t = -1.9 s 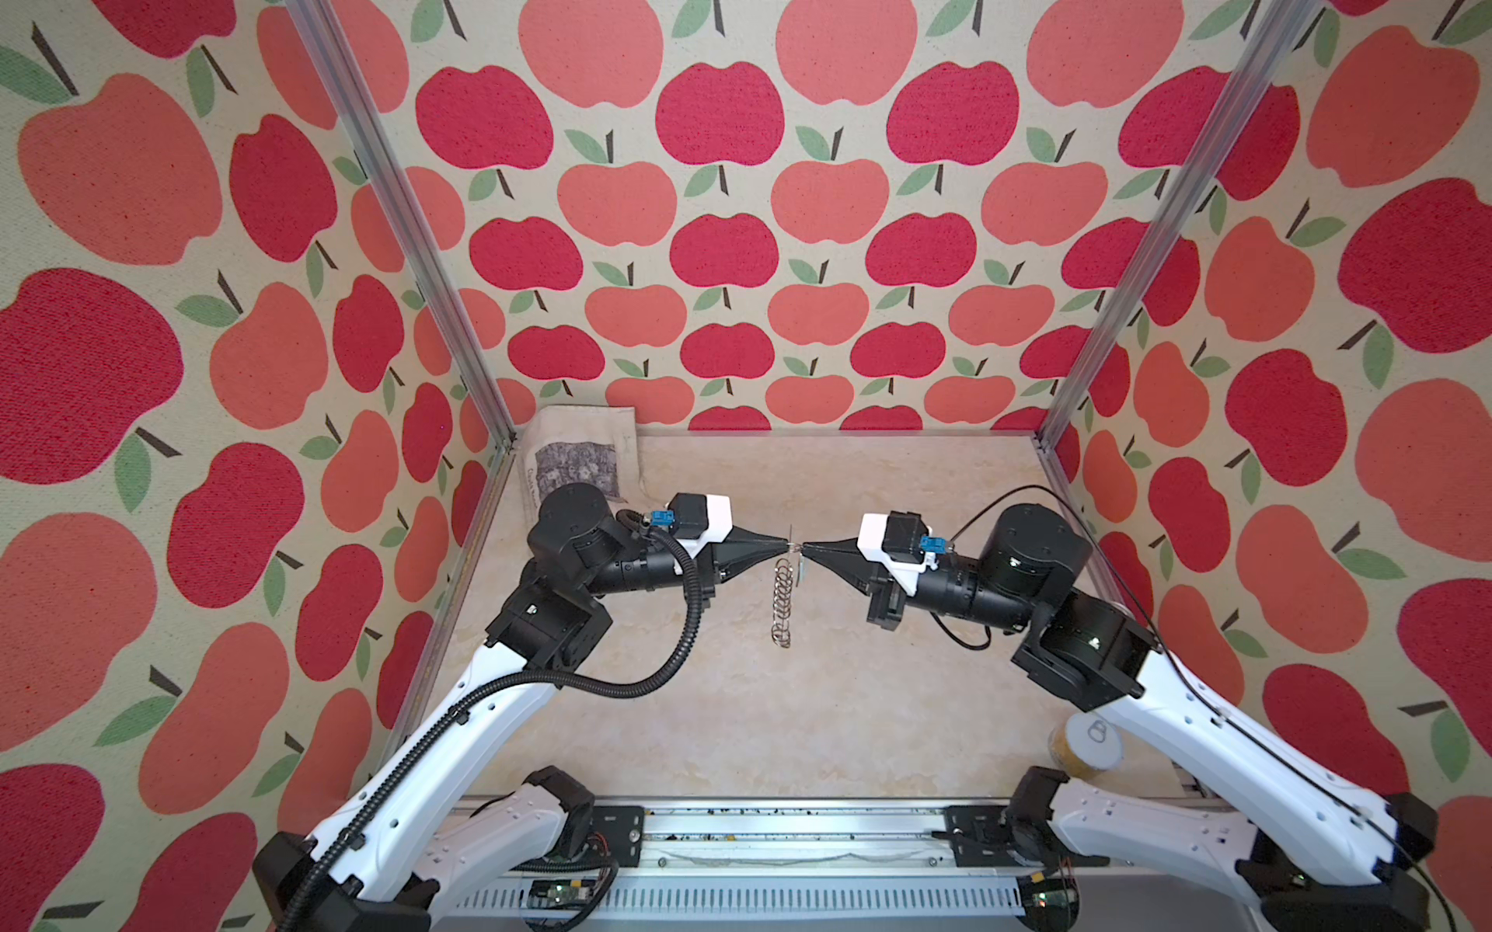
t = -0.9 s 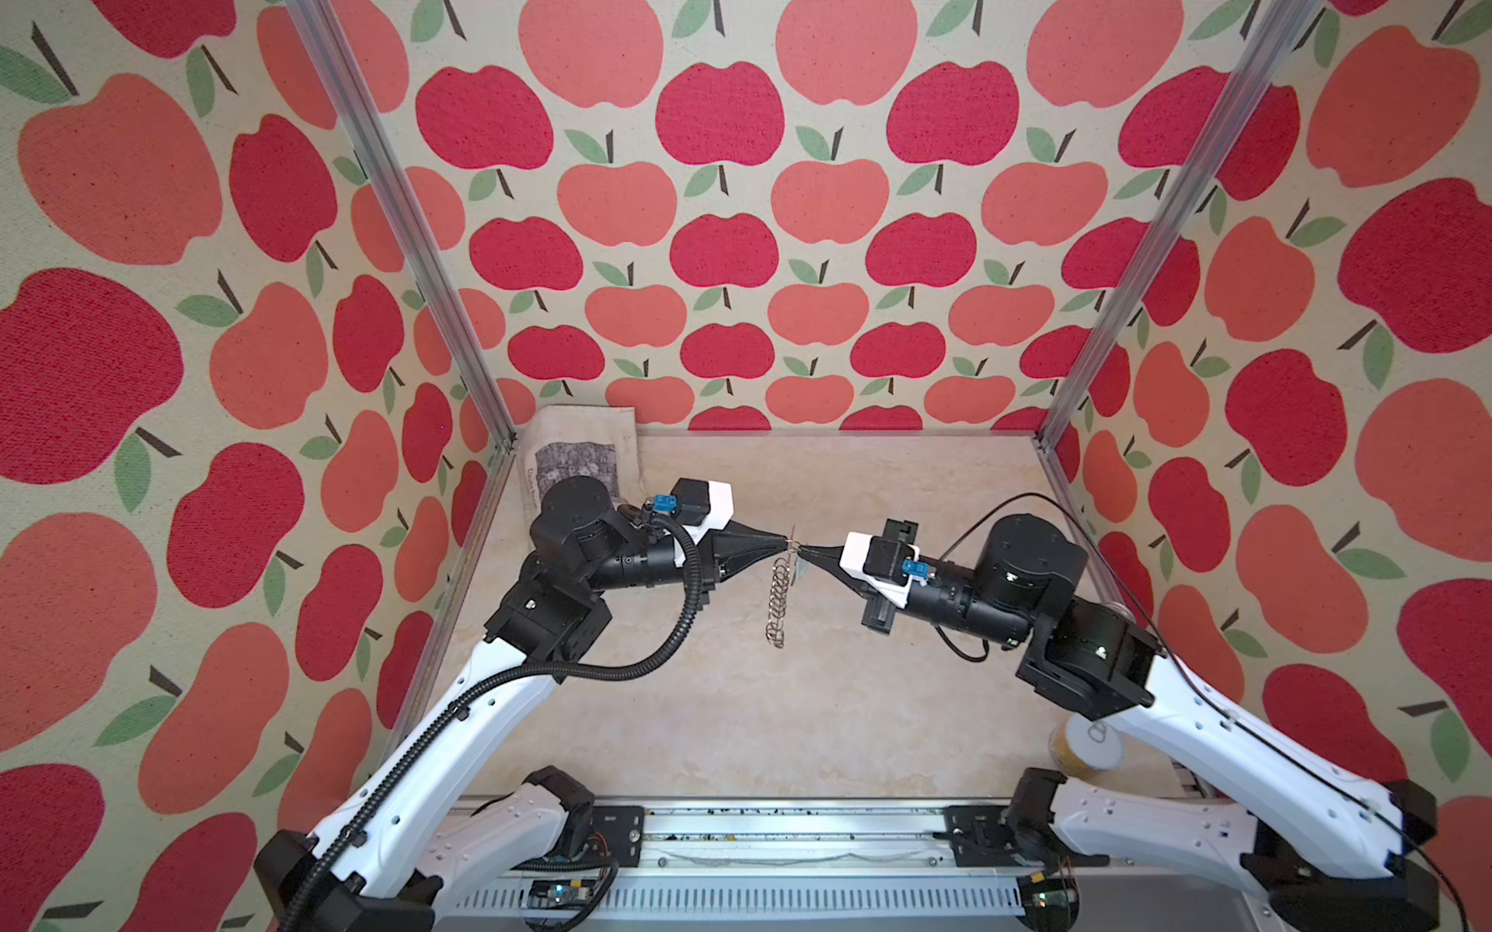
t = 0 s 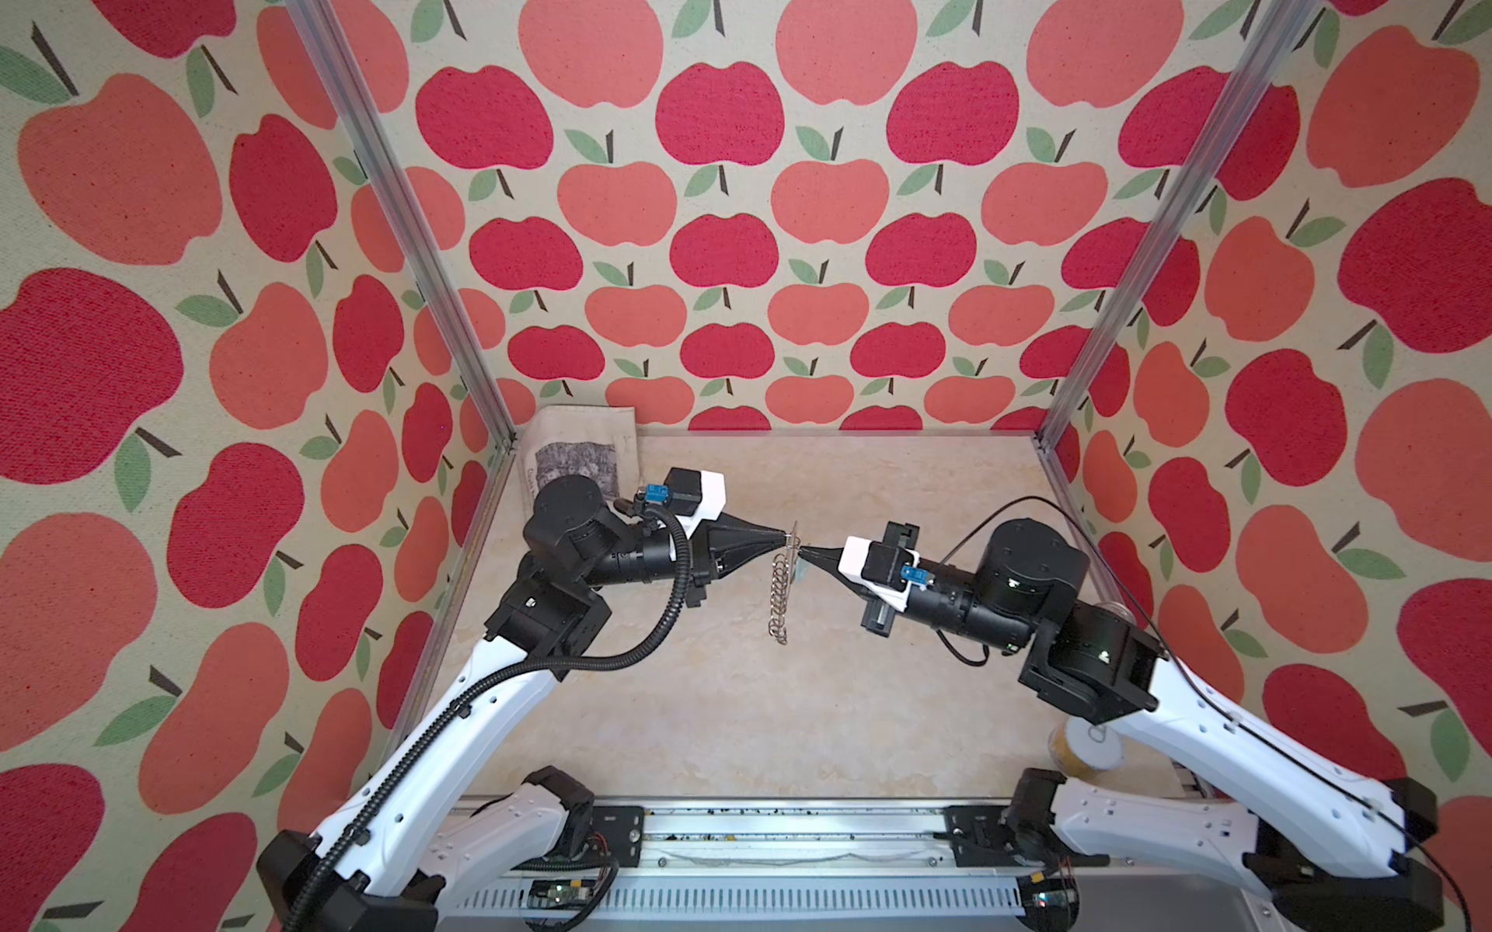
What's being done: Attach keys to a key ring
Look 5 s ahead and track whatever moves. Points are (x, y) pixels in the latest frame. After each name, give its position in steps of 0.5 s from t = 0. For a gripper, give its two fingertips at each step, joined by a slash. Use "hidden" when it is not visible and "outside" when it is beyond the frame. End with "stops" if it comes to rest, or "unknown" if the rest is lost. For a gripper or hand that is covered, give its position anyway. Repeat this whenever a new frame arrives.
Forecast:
robot's left gripper: (782, 534)/(782, 536) (782, 532)/(783, 534) (783, 528)/(783, 530) (777, 514)/(777, 515) (774, 525)/(774, 527) (773, 528)/(773, 530) (773, 531)/(774, 533) (774, 532)/(774, 534) (774, 532)/(774, 534) (768, 536)/(769, 550) (757, 529)/(764, 563)
robot's right gripper: (802, 549)/(802, 549) (804, 550)/(804, 550) (799, 548)/(800, 546) (799, 592)/(806, 564) (845, 523)/(852, 503) (815, 534)/(817, 517) (801, 541)/(802, 525) (796, 543)/(796, 528) (792, 537)/(792, 536) (792, 540)/(792, 540) (791, 554)/(791, 554)

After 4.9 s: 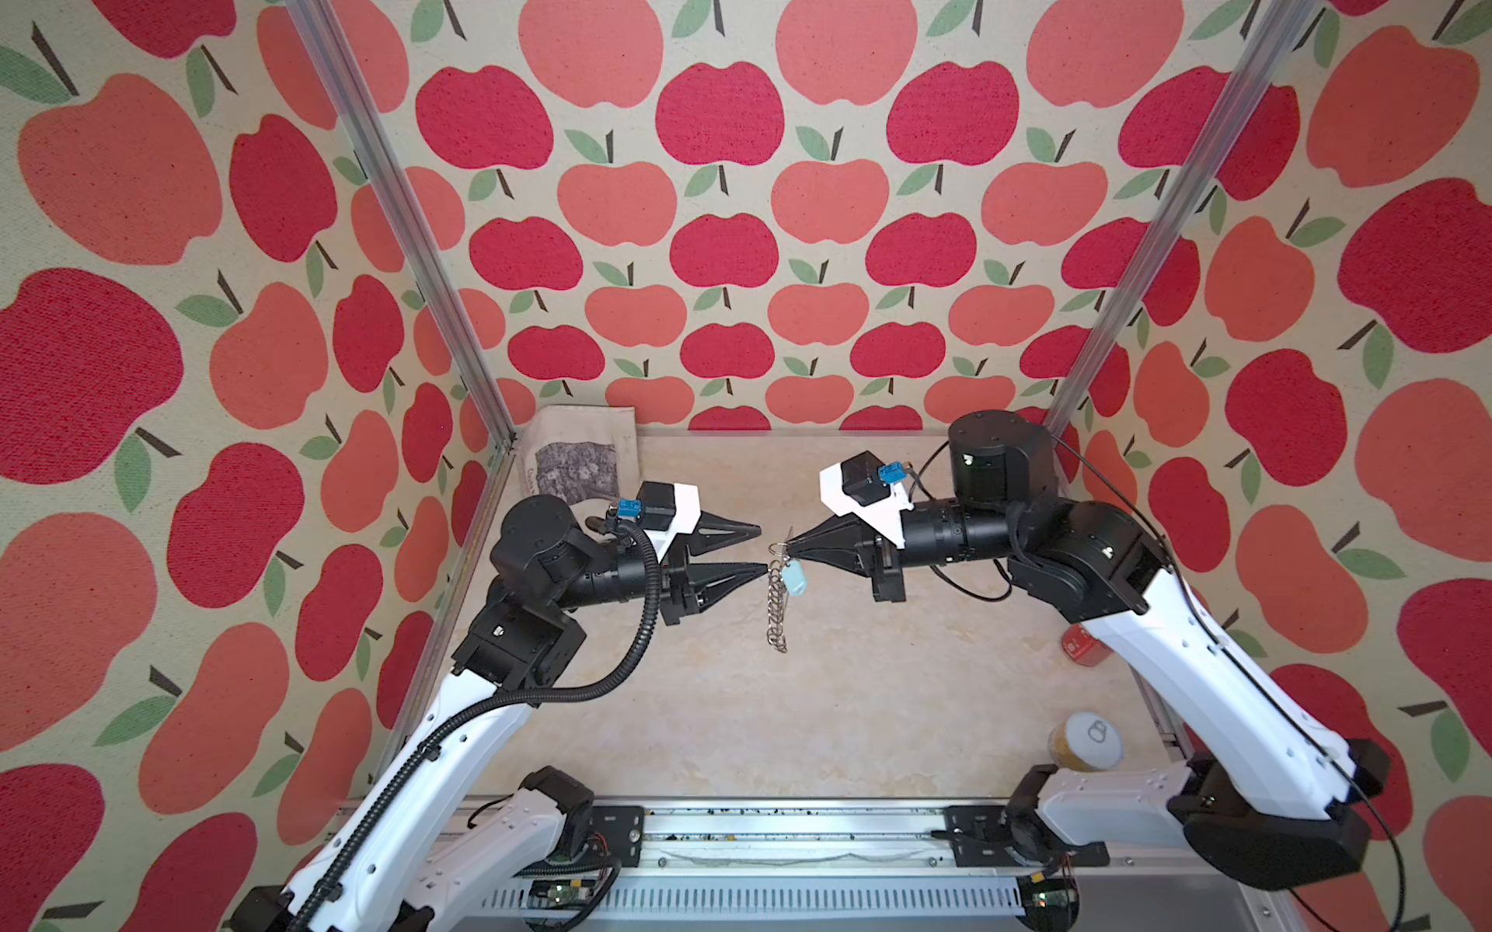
robot's left gripper: (758, 531)/(765, 566) (775, 541)/(779, 565) (787, 550)/(789, 566) (787, 558)/(789, 569) (786, 562)/(788, 571) (787, 568)/(787, 570) (773, 538)/(774, 540) (781, 534)/(781, 536) stops

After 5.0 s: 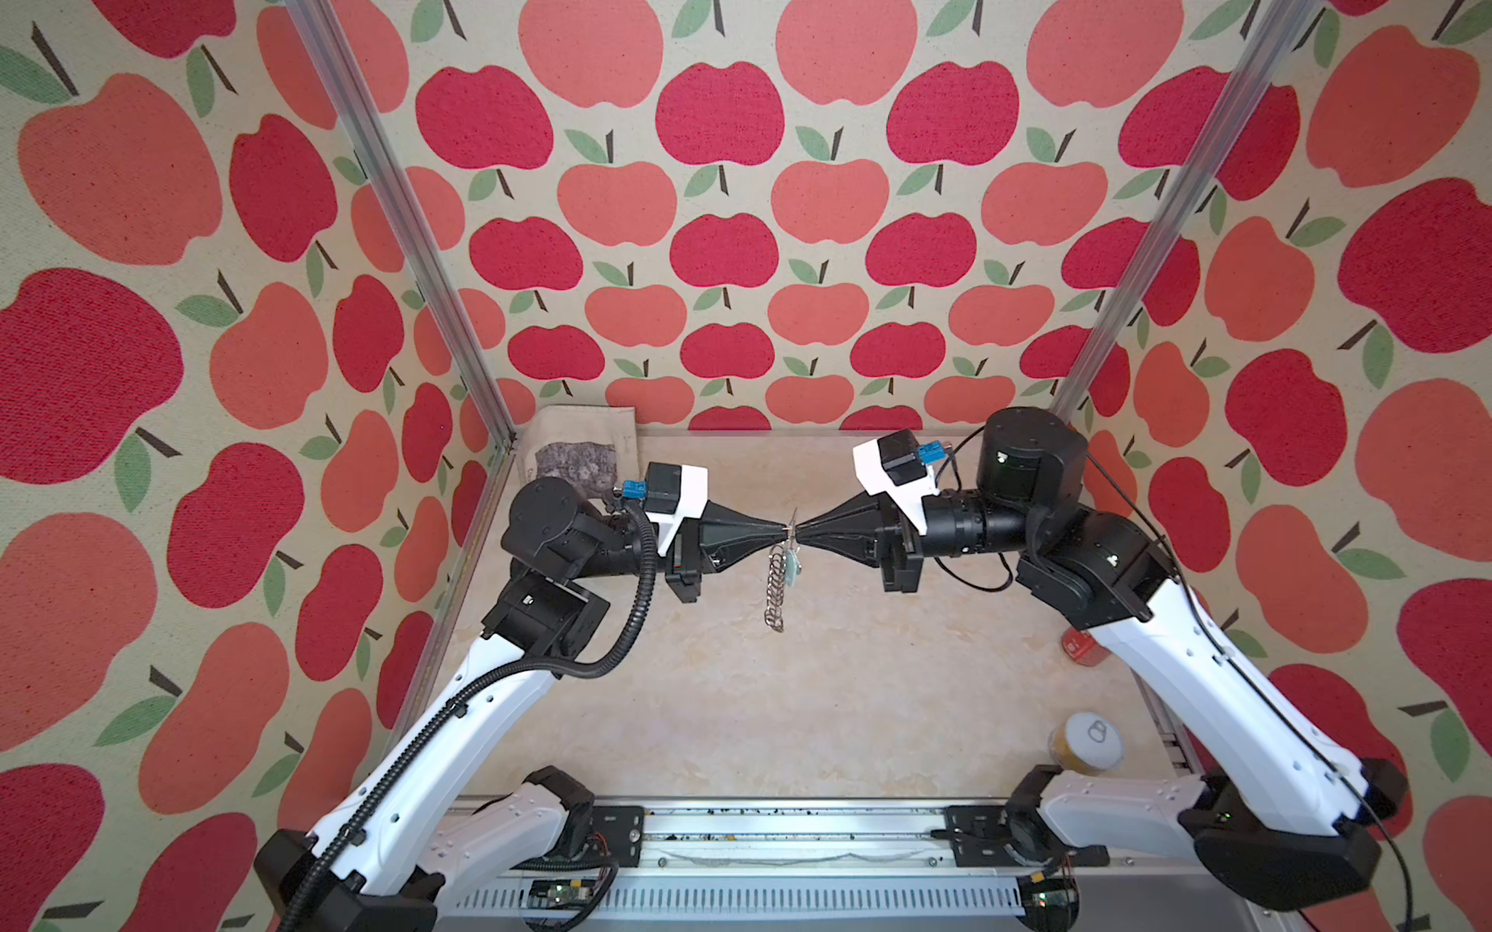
metal key ring holder with small rings: (781, 571) (784, 584) (780, 595) (775, 606) (776, 609) (781, 608) (783, 603) (774, 579) (773, 576) (781, 578) (768, 533)
robot's left gripper: (786, 531)/(786, 533) (782, 537)/(785, 562) (786, 543)/(790, 566) (786, 548)/(790, 568) (792, 556)/(793, 564) (792, 557)/(793, 564) (793, 562)/(793, 564) (783, 535)/(783, 536) (786, 523)/(787, 525) stops
robot's right gripper: (800, 533)/(800, 533) (802, 541)/(802, 541) (795, 560)/(795, 560) (795, 564)/(795, 564) (797, 563)/(797, 563) (799, 564)/(799, 563) (800, 564)/(800, 564) (822, 557)/(824, 539) (806, 537)/(808, 523) (801, 532)/(801, 532) (790, 536)/(790, 536)

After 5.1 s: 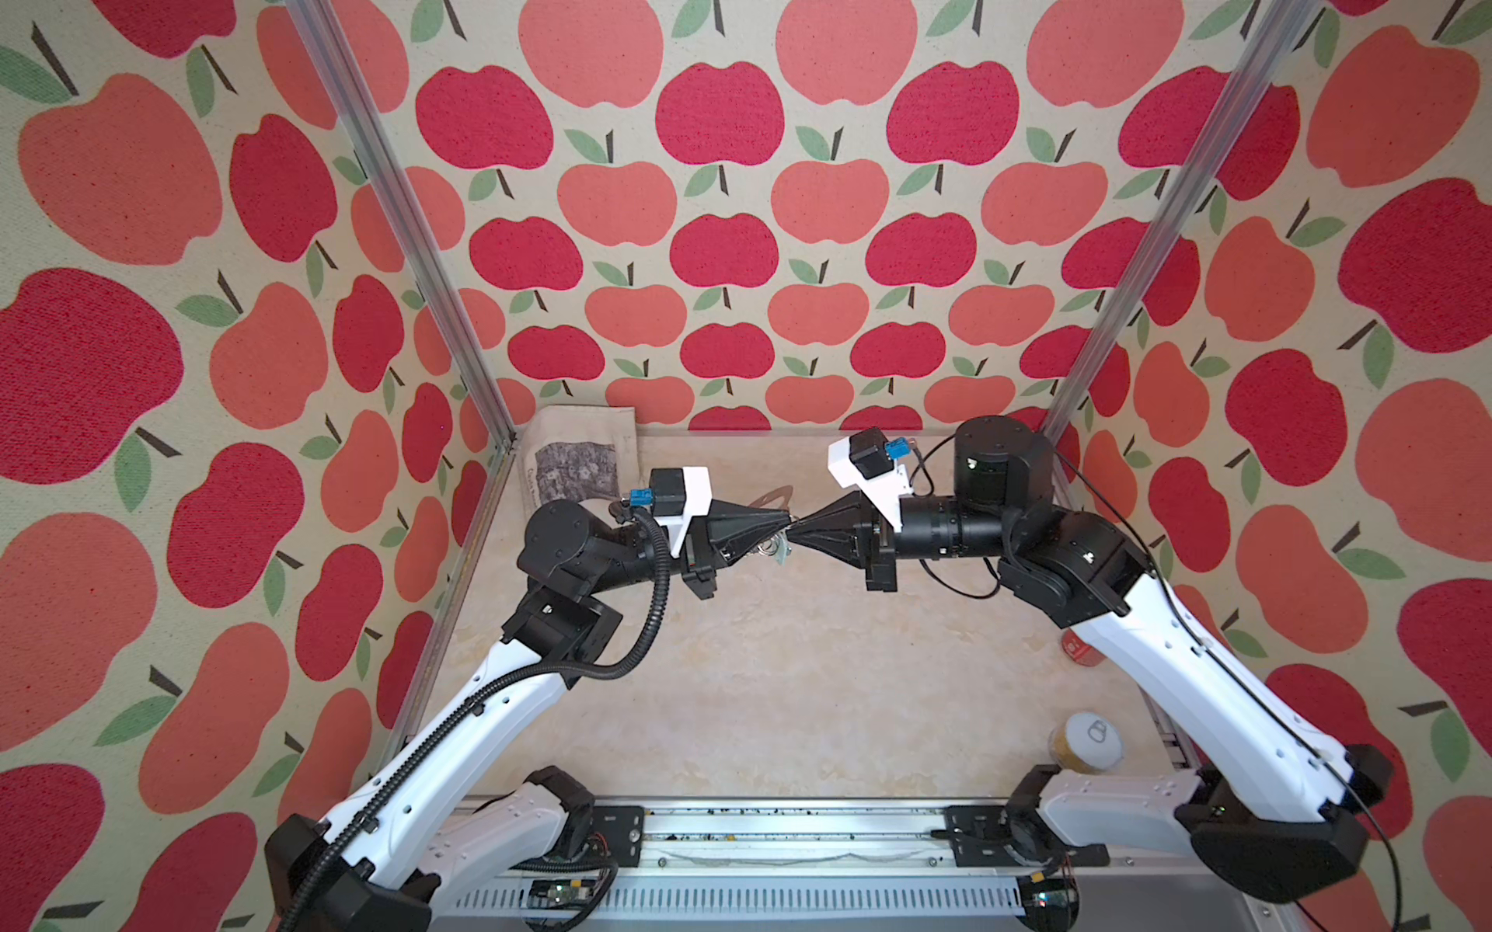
metal key ring holder with small rings: (765, 522) (795, 578) (793, 576) (791, 572) (786, 562) (786, 563) (778, 582) (776, 595) (776, 597) (773, 593) (766, 567)
key with light blue tag: (783, 538) (793, 548) (799, 548) (798, 543) (793, 541) (798, 551) (795, 568) (790, 581) (790, 584) (789, 576) (784, 545)
robot's left gripper: (789, 516)/(789, 518) (788, 512)/(788, 514) (787, 510)/(788, 512) (787, 510)/(787, 512) (787, 510)/(787, 511) (778, 508)/(785, 534) (770, 510)/(779, 539) (783, 540)/(787, 557) (787, 549)/(789, 555) (789, 550)/(790, 552) (777, 522)/(778, 524)
robot's right gripper: (789, 532)/(789, 532) (815, 547)/(818, 527) (813, 524)/(816, 506) (801, 519)/(803, 506) (798, 515)/(798, 515) (802, 523)/(802, 523) (798, 546)/(798, 545) (795, 555)/(795, 555) (794, 557)/(794, 557) (795, 559)/(795, 553) (811, 546)/(814, 529)

